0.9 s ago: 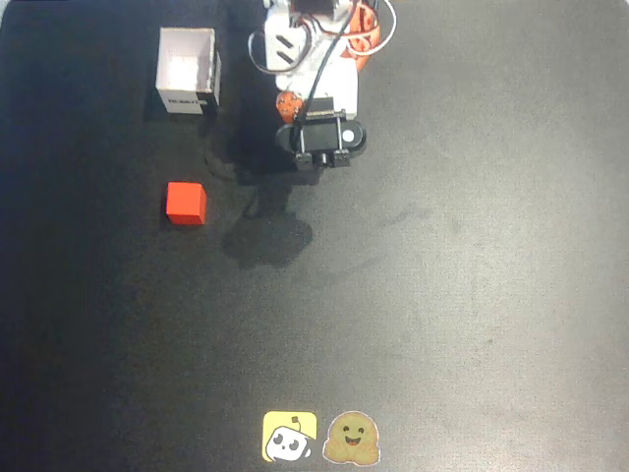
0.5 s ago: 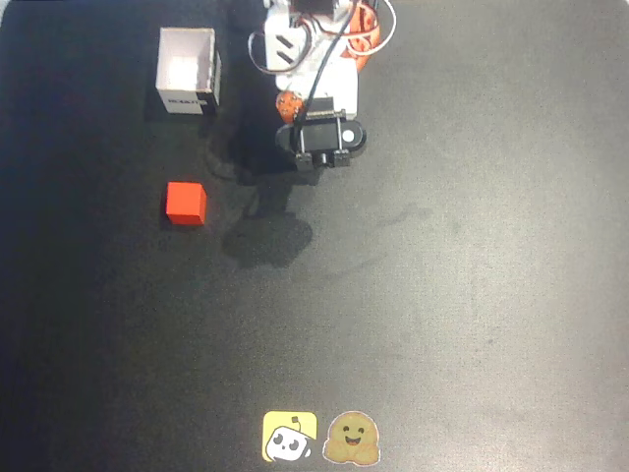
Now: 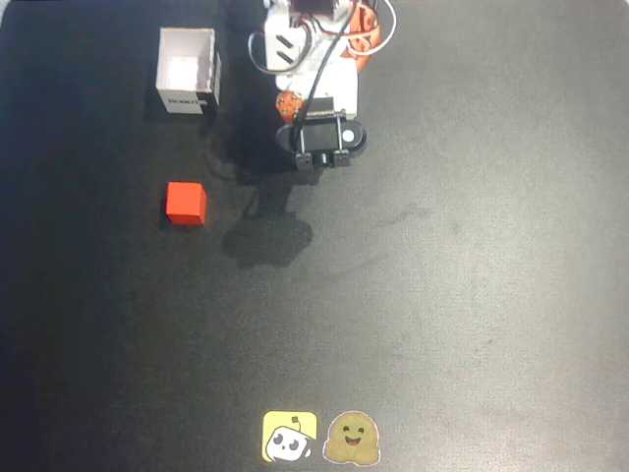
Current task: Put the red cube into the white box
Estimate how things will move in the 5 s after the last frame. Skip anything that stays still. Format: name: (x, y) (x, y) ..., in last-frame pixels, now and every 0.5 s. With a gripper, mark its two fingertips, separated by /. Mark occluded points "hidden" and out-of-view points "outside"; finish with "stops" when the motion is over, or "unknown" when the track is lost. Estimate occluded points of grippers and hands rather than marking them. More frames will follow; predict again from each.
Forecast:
red cube: (186, 204) (186, 204) (186, 204) (186, 204) hidden (186, 204) (186, 204) (186, 204) (186, 204) (186, 204) (180, 184)
gripper: (313, 173)/(313, 173) (313, 173)/(313, 173) (312, 176)/(312, 175) (271, 184)/(271, 184) (178, 230)/(178, 229) (147, 259)/(149, 257) (141, 267)/(141, 266) (158, 234)/(160, 224) (183, 232)/(186, 204) (189, 234)/(192, 204) (191, 235)/(192, 216)

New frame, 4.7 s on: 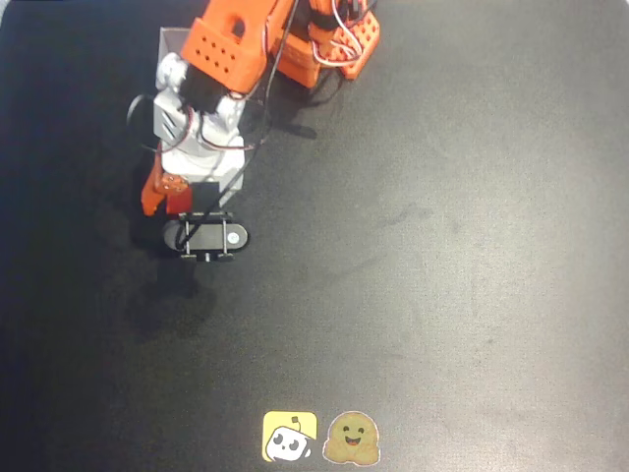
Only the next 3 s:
red cube: (186, 204) (176, 170) (170, 125) (176, 34) (185, 50) (190, 68) (190, 71)
gripper: (189, 236)/(192, 206) (186, 232)/(188, 216) (153, 150)/(167, 135) (146, 51)/(167, 46) (146, 46)/(169, 42) (146, 55)/(151, 53) (235, 178)/(235, 178)

